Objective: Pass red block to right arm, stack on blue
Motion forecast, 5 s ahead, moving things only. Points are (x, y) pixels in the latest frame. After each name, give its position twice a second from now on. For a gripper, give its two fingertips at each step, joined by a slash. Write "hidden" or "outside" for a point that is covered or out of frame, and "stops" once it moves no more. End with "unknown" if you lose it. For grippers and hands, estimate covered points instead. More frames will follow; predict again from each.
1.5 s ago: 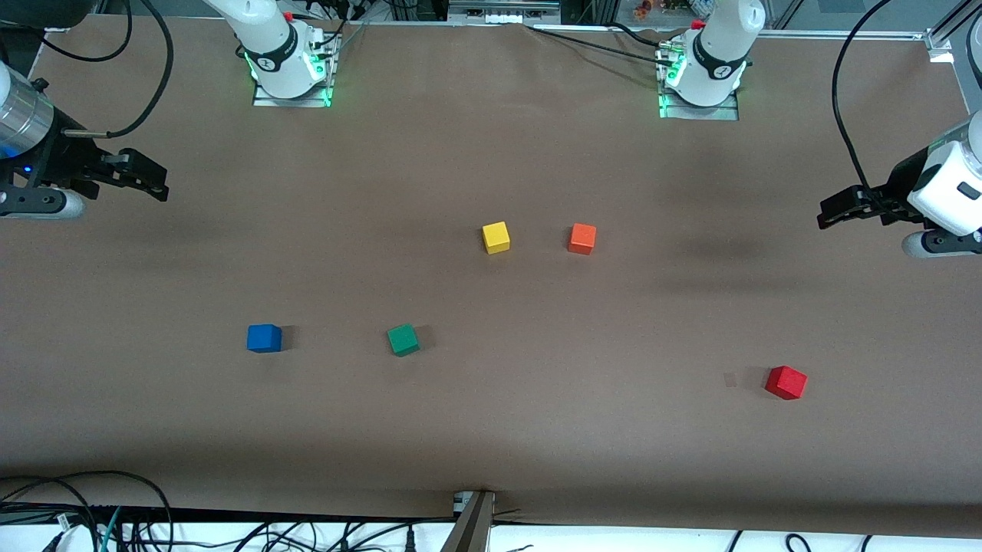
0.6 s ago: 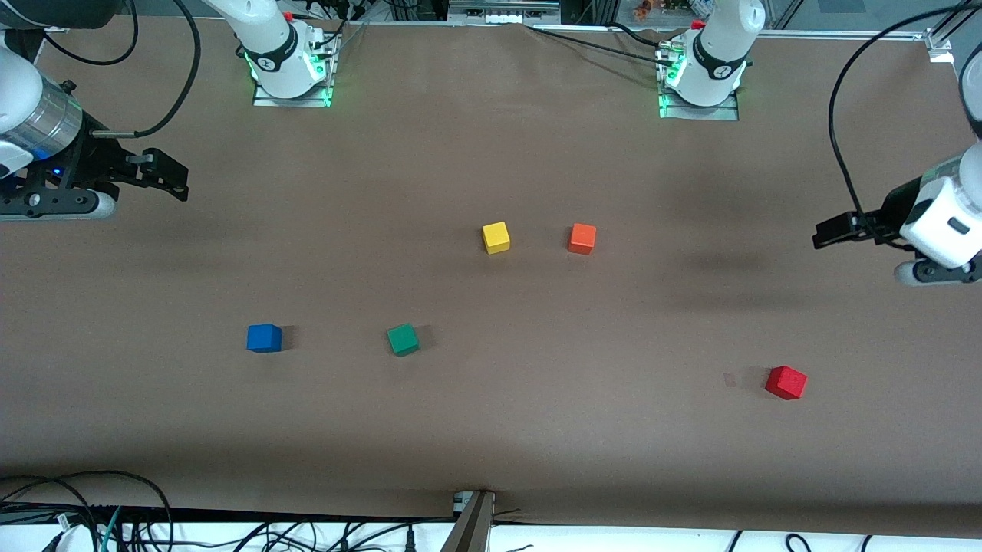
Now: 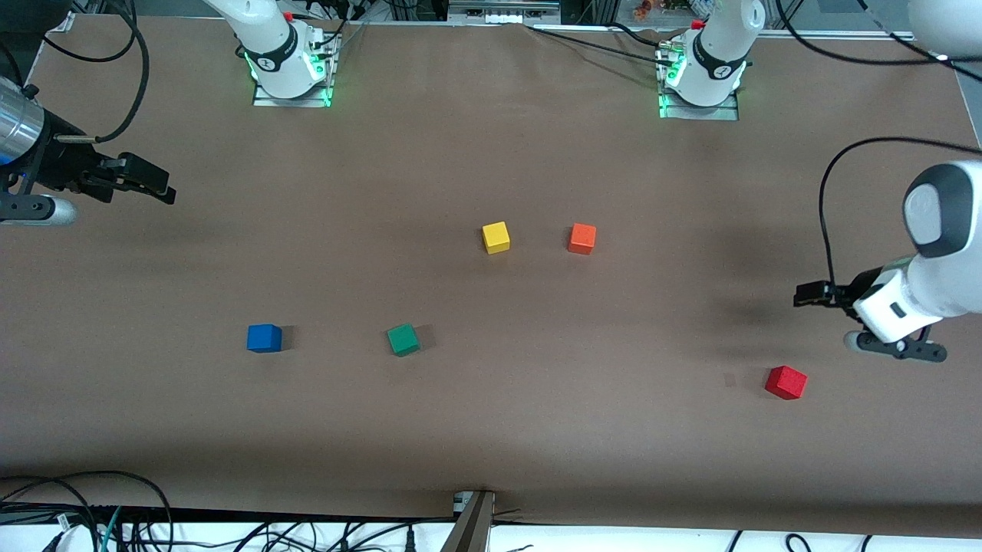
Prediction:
red block: (786, 383) (786, 383) (786, 383) (786, 383) (786, 383) (786, 383) (786, 384) (777, 387) (746, 384) (680, 356) (602, 322)
robot's left gripper: (796, 303)/(845, 311) (784, 340)/(828, 356) (769, 352)/(810, 369) (768, 362)/(809, 379) (770, 368)/(811, 385) (769, 377)/(811, 396) (772, 381)/(803, 397) (780, 388)/(804, 401) (737, 377)/(760, 395) (671, 348)/(690, 371) (596, 300)/(610, 330)

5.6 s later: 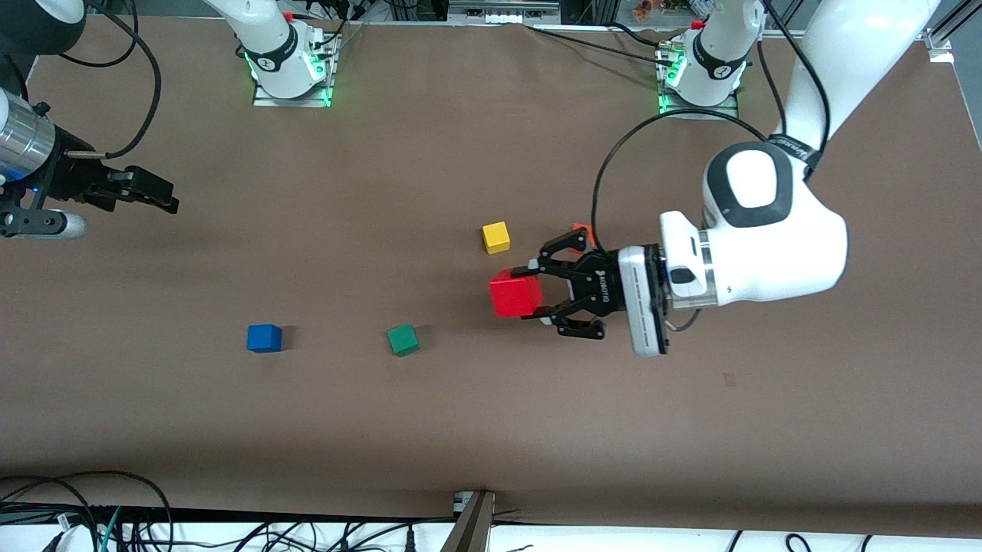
red block: (516, 294) (493, 290) (471, 286) (456, 282) (447, 279) (438, 276) (425, 280) (415, 288) stops
robot's left gripper: (511, 275)/(520, 310) (457, 260)/(467, 296) (450, 257)/(459, 292) (454, 265)/(461, 301) (435, 255)/(442, 290) (431, 254)/(438, 290) (423, 256)/(431, 293) (412, 271)/(421, 307) stops
robot's right gripper: (115, 206)/(173, 208) (120, 219)/(177, 221) (189, 216)/(233, 210) (289, 230)/(303, 227) (345, 265)/(325, 283) (391, 273)/(366, 295) (407, 276)/(382, 295) (424, 272)/(399, 292) (417, 277)/(391, 297) (419, 284)/(395, 303) (419, 284)/(396, 303)

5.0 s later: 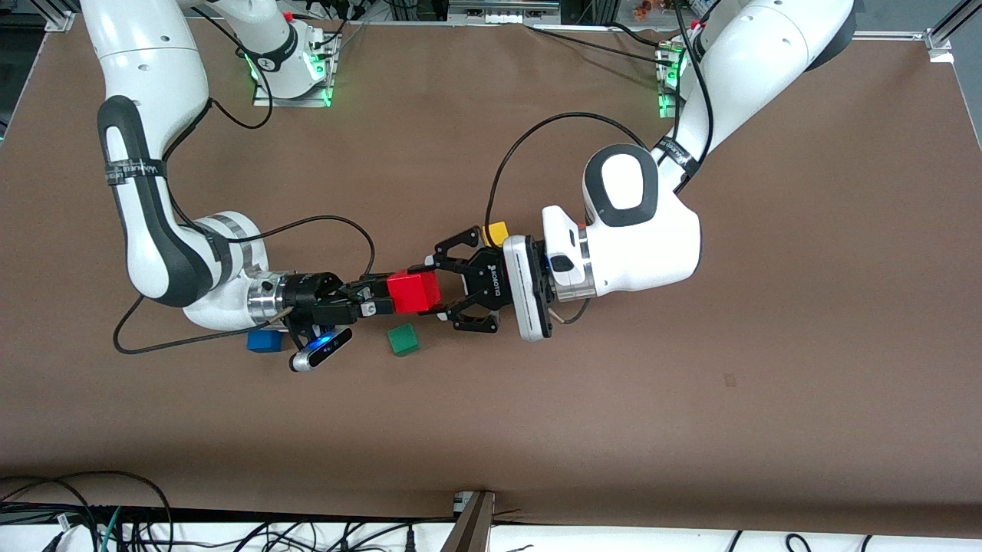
red block: (414, 291) (414, 291) (413, 290) (405, 290) (385, 293) (336, 293) (270, 281) (239, 300) (239, 318) (243, 330) (244, 330)
robot's left gripper: (410, 272)/(419, 308) (409, 272)/(418, 308) (409, 272)/(418, 308) (415, 261)/(431, 321) (452, 275)/(464, 334) (543, 293)/(553, 342) (622, 301)/(643, 335) (754, 314)/(794, 345) (874, 314)/(939, 341) (874, 229)/(941, 237) (844, 220)/(906, 225)
robot's right gripper: (419, 284)/(396, 303) (419, 286)/(399, 302) (418, 288)/(403, 301) (412, 289)/(397, 301) (390, 295)/(377, 304) (331, 295)/(335, 297) (255, 289)/(275, 285) (218, 305)/(244, 301) (222, 325)/(247, 323) (226, 335)/(252, 334) (227, 335)/(252, 335)

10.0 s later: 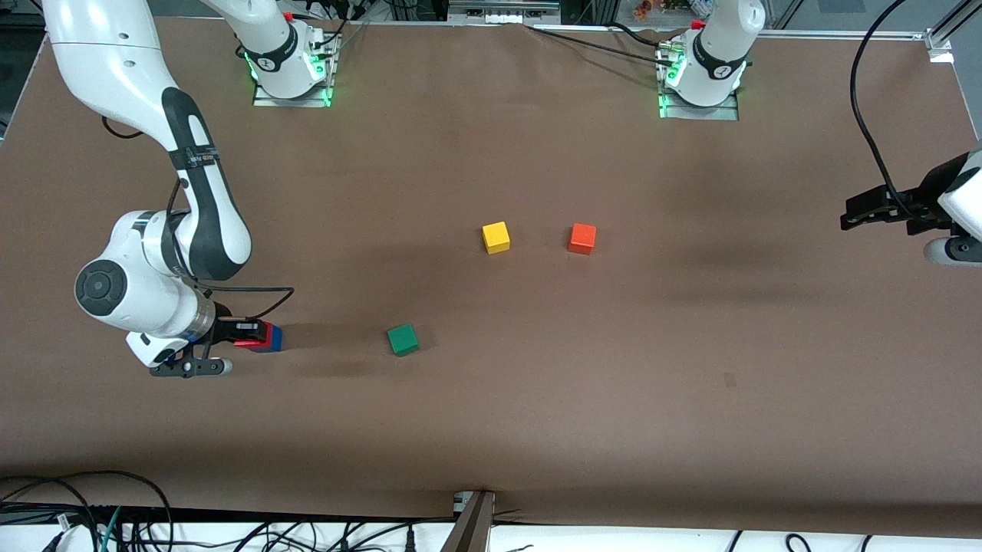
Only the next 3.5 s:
robot's right gripper: (236, 339)/(261, 338) (236, 339)/(261, 338) (236, 339)/(261, 338) (225, 339)/(266, 339) (213, 348)/(257, 348) (192, 334)/(240, 333) (135, 253)/(190, 250) (102, 179)/(161, 177)

